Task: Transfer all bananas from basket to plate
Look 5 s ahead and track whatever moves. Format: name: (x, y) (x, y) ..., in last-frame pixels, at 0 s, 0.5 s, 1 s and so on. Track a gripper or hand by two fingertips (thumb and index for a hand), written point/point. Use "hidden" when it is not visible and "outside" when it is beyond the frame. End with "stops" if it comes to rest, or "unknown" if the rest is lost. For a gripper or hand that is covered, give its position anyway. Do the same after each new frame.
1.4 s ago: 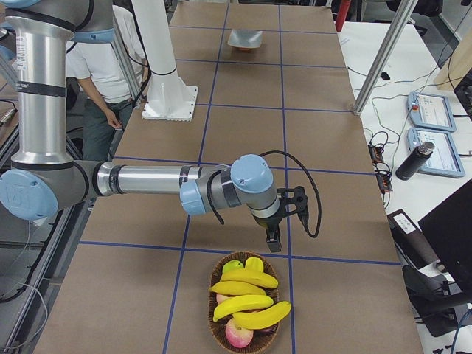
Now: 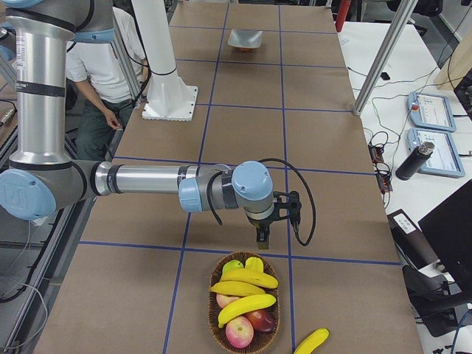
large curved yellow banana: (309, 344) (309, 344) (309, 344) (309, 344) (309, 344) (308, 344) (288, 338) (268, 332) (257, 328) (253, 324) (251, 322)
human hand on the left: (119, 122)/(119, 129) (108, 131)/(106, 139) (96, 141)/(94, 149) (80, 166)/(76, 175) (55, 233)/(49, 244) outside outside (240, 351)/(253, 333) (240, 347)/(252, 328) (240, 340)/(251, 317) outside
robot's right gripper: (266, 214)/(266, 241) (261, 212)/(262, 240) (259, 221)/(259, 248) (263, 239)/(264, 265) (256, 249)/(257, 274) (252, 253)/(253, 275) (249, 255)/(252, 277) (246, 260)/(250, 282) (243, 266)/(247, 286) (244, 268)/(247, 285) (250, 267)/(252, 278)

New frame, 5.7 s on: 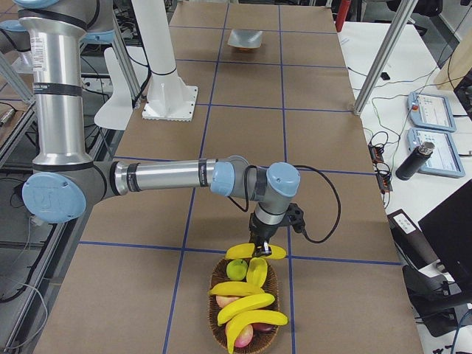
small yellow banana: (256, 251) (265, 208) (275, 164) (275, 125) (266, 94) (260, 77) (258, 64) (258, 56) (260, 50) stops
human hand on the left: outside outside outside outside outside outside (51, 239)/(46, 247) (54, 185)/(50, 192) (75, 158)/(71, 165) (112, 155)/(108, 163) (119, 141)/(116, 147)
human hand on the right: outside outside outside outside outside outside (84, 143)/(90, 144) (97, 116)/(102, 118) outside outside outside
robot's left gripper: outside outside outside (275, 9)/(281, 9) (273, 24)/(280, 24) (272, 35)/(279, 35) (275, 40)/(281, 38) (273, 42)/(279, 39) (268, 47)/(274, 44) (265, 49)/(271, 46) (266, 50)/(270, 48)
robot's right gripper: (252, 245)/(255, 256) (258, 210)/(260, 221) (273, 162)/(277, 170) (273, 115)/(276, 122) (260, 87)/(263, 94) (254, 69)/(255, 76) (253, 60)/(255, 67) (253, 51)/(253, 59) (254, 44)/(254, 52) stops

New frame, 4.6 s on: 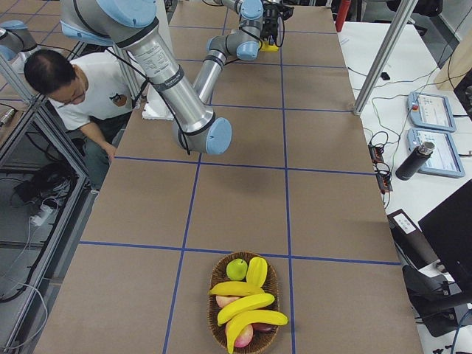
small yellow banana: (261, 47) (261, 47) (261, 47) (258, 46) (255, 40) (257, 33) (257, 29) (253, 30) (250, 32) (249, 35) (249, 37)
human hand on the left: (116, 155)/(112, 162) (120, 139)/(117, 145) (124, 124)/(122, 130) stops
robot's left gripper: (265, 49)/(271, 46) (266, 50)/(270, 48) (266, 51)/(269, 49) (265, 49)/(267, 48) (267, 42)/(270, 42) (266, 32)/(269, 32) (262, 30)/(264, 31) (258, 30)/(259, 32) (254, 33)/(255, 36) stops
robot's right gripper: (254, 42)/(255, 50) (254, 41)/(255, 49) (254, 39)/(255, 49) (254, 38)/(255, 57) (257, 53)/(258, 72) (262, 67)/(262, 85) (265, 75)/(263, 93) (266, 79)/(264, 96) stops

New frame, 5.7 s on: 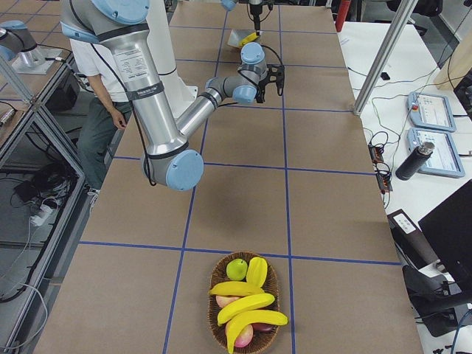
human hand on the left: (125, 123)/(122, 129) outside outside outside outside (70, 46)/(65, 44) (70, 49)/(65, 47) (70, 52)/(65, 51) (86, 74)/(81, 74) (105, 99)/(102, 102) (123, 122)/(121, 128)
robot's left gripper: (256, 30)/(257, 35) (261, 24)/(263, 28) stops
robot's right gripper: (266, 83)/(263, 101) (275, 120)/(272, 139) (285, 173)/(283, 194) (279, 221)/(278, 247) (272, 253)/(272, 281) (255, 274)/(261, 304) (239, 285)/(252, 314) (238, 299)/(253, 326) (232, 305)/(249, 332) (228, 309)/(246, 335) (228, 314)/(246, 337)

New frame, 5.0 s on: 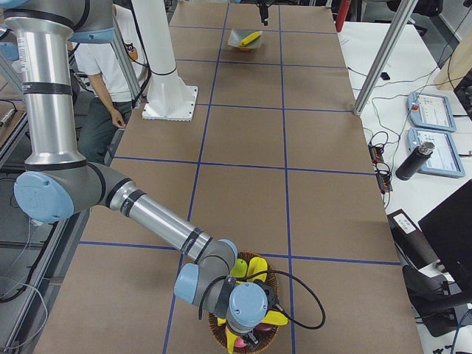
large curved yellow banana: (251, 322) (256, 322) (262, 319) (278, 284) (287, 235) (284, 168) (277, 118) (265, 89) (259, 71) (258, 63) (258, 56)
human hand on the left: (123, 122)/(121, 128) (123, 122)/(121, 128) (123, 122)/(121, 128) (123, 122)/(121, 128) (126, 118)/(124, 124) (133, 107)/(132, 113) (134, 107)/(133, 113) (129, 117)/(127, 123) (127, 122)/(125, 129) stops
robot's left gripper: (263, 23)/(265, 26) (262, 23)/(265, 26) (262, 23)/(265, 26) (262, 23)/(265, 26) (266, 24)/(269, 26) (277, 27)/(282, 28) (281, 34)/(287, 33) (277, 42)/(282, 41) (272, 48)/(276, 47) (268, 52)/(272, 50) (264, 54)/(269, 52)
robot's right gripper: (228, 314)/(246, 337) (232, 320)/(242, 333) (240, 315)/(249, 327) (254, 282)/(262, 294) (268, 227)/(275, 238) (269, 155)/(274, 165) (259, 102)/(264, 111) (247, 77)/(251, 85) (240, 63)/(245, 70) (242, 56)/(246, 63) (242, 53)/(246, 60)

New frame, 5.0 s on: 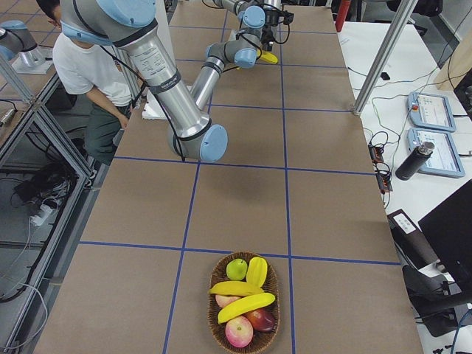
large curved yellow banana: (258, 56) (258, 55) (258, 54) (258, 54) (259, 50) (260, 41) (259, 32) (256, 28) (254, 27) stops
robot's left gripper: (264, 54)/(269, 52) (264, 56)/(268, 54) (265, 57)/(267, 56) (265, 57)/(267, 57) (264, 57)/(266, 56) (268, 49)/(270, 48) (267, 34)/(269, 33) (263, 29)/(266, 29) (262, 29)/(265, 29) (258, 28)/(260, 28) (256, 29)/(259, 29)
robot's right gripper: (242, 53)/(246, 60) (241, 52)/(246, 59) (240, 51)/(245, 58) (240, 52)/(245, 59) (240, 53)/(250, 69) (246, 68)/(255, 86) (250, 87)/(257, 105) (254, 105)/(259, 124) (254, 109)/(259, 128) stops

